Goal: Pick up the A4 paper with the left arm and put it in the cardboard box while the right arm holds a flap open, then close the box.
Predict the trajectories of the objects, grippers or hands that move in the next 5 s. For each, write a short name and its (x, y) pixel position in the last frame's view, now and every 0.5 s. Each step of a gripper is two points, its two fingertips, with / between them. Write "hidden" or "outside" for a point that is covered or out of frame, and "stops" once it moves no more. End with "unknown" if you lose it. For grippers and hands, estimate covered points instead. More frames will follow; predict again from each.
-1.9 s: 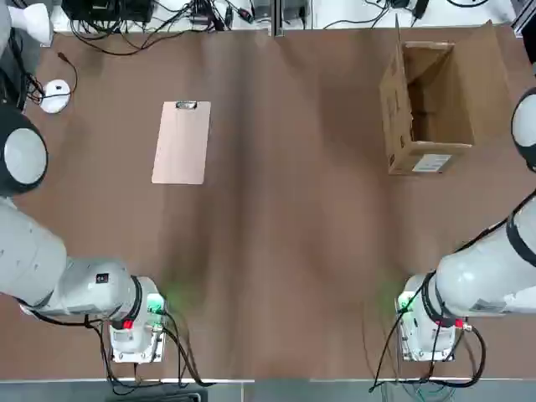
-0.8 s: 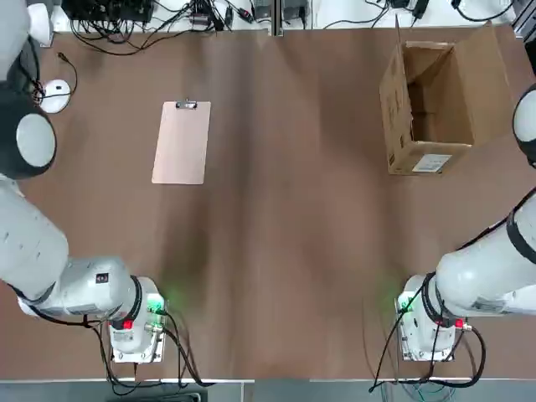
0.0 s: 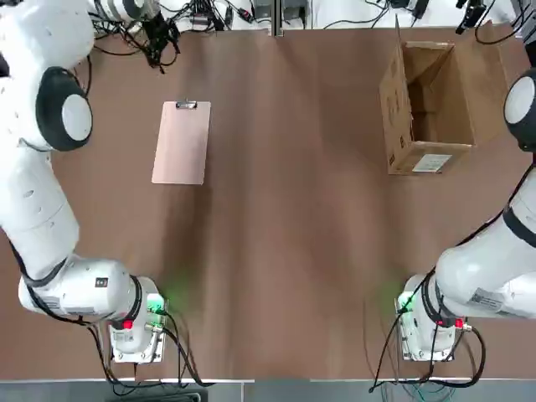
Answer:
pinkish A4 clipboard: (182, 142) (182, 142) (182, 142) (182, 142) (182, 142) (181, 142) (180, 142) (179, 137) (171, 122) (158, 100) (149, 81)
brown cardboard box: (437, 106) (437, 106) (437, 106) (437, 106) (438, 106) (435, 106) (431, 107) (412, 103) (381, 101) (345, 104) (314, 107)
left gripper: (163, 73)/(178, 53) (175, 93)/(183, 78) (179, 107)/(185, 96) (180, 110)/(186, 99) (183, 113)/(189, 102) (183, 112)/(189, 103) (183, 109)/(188, 104) (183, 102)/(187, 97) (175, 83)/(179, 79) (164, 57)/(169, 54) (157, 35)/(163, 32)
right gripper: (459, 33)/(458, 7) (458, 43)/(455, 17) (454, 54)/(450, 28) (450, 57)/(446, 37) (448, 55)/(446, 47) (443, 54)/(442, 49) (438, 53)/(435, 49) (422, 51)/(419, 47) (395, 50)/(392, 47) (364, 53)/(361, 50) (337, 58)/(335, 54)

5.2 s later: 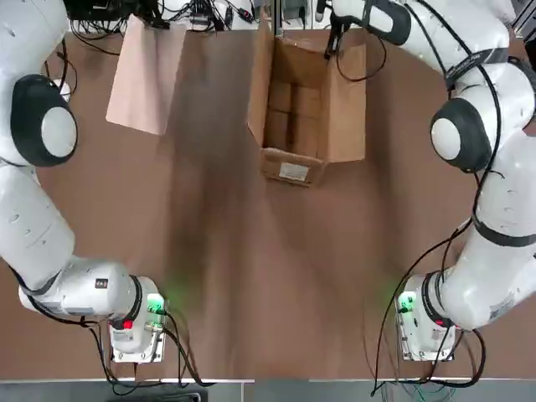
pinkish A4 clipboard: (147, 75) (140, 70) (142, 71) (151, 68) (176, 68) (212, 69) (246, 69) (265, 74) (269, 80) stops
brown cardboard box: (303, 108) (294, 109) (284, 111) (279, 112) stops
left gripper: (156, 28)/(162, 25) (152, 23)/(157, 21) (155, 21)/(161, 19) (160, 15)/(167, 13) (181, 12)/(187, 9) (212, 10)/(219, 8) (243, 11)/(249, 8) (262, 18)/(269, 15) (269, 26)/(274, 23) (270, 28)/(276, 26) (271, 30)/(277, 28)
right gripper: (328, 59)/(326, 56) (320, 64)/(317, 61) (313, 69)/(311, 65) (309, 72)/(306, 67) (309, 66)/(306, 61) outside outside outside outside outside outside

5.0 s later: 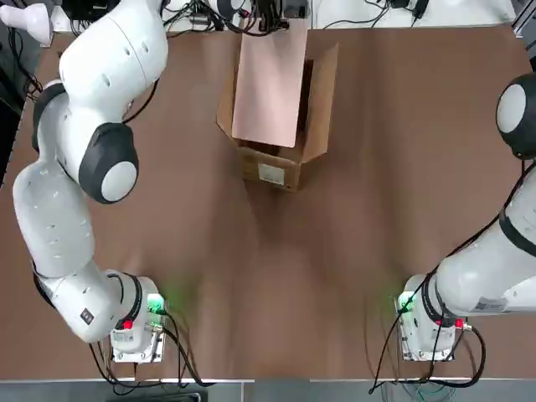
pinkish A4 clipboard: (270, 81) (274, 73) (279, 80) (279, 89) (279, 100) (277, 109) (277, 115) stops
left gripper: (271, 30)/(277, 28) (275, 20)/(281, 18) (279, 28)/(285, 25) (279, 39)/(285, 36) (278, 52)/(284, 49) (276, 64)/(281, 60) (273, 70)/(279, 64) (268, 63)/(275, 52) (244, 55)/(250, 47) (221, 47)/(226, 42) (219, 45)/(223, 41)

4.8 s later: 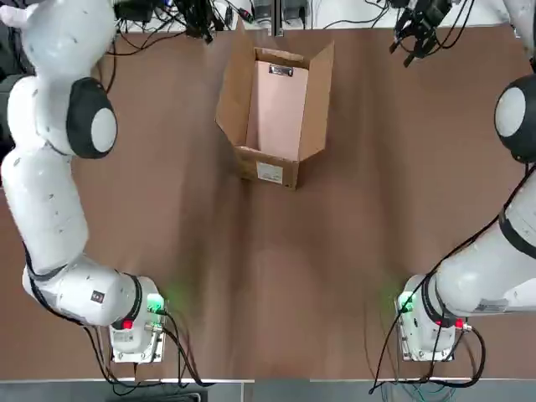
left gripper: (207, 43)/(211, 39) (237, 48)/(241, 45) (262, 59)/(267, 55) (273, 69)/(277, 64) (274, 69)/(278, 64) (273, 66)/(277, 62) (250, 56)/(258, 50) (227, 45)/(238, 37) (213, 39)/(226, 30) outside outside
right gripper: (405, 66)/(391, 52) (371, 67)/(364, 59) (344, 72)/(342, 67) (332, 78)/(330, 74) (315, 75)/(313, 71) (298, 80)/(296, 75) (296, 84)/(293, 80) (293, 89)/(291, 85) (291, 92)/(289, 88) stops

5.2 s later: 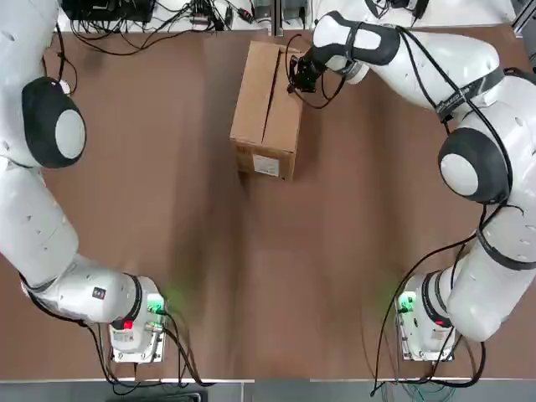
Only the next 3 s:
right gripper: (291, 93)/(288, 89) (291, 92)/(289, 88) (311, 79)/(306, 75) (361, 47)/(347, 43) (390, 28)/(372, 24) outside outside

